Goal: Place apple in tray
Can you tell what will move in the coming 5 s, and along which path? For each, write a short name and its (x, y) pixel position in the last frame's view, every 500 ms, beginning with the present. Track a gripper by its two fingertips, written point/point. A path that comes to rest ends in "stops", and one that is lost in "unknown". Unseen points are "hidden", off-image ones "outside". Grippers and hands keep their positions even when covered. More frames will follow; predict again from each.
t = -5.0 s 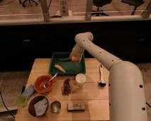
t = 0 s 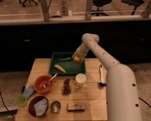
red-yellow apple: (77, 59) (77, 59) (77, 59) (76, 60) (74, 65) (76, 65) (79, 65) stops
robot gripper: (73, 58)/(80, 63) (72, 58)/(81, 63) (72, 58)/(81, 63) (71, 57)/(81, 64) (69, 55)/(83, 65) stops

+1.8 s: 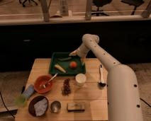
red-yellow apple: (73, 65) (75, 65) (78, 65) (79, 66) stops

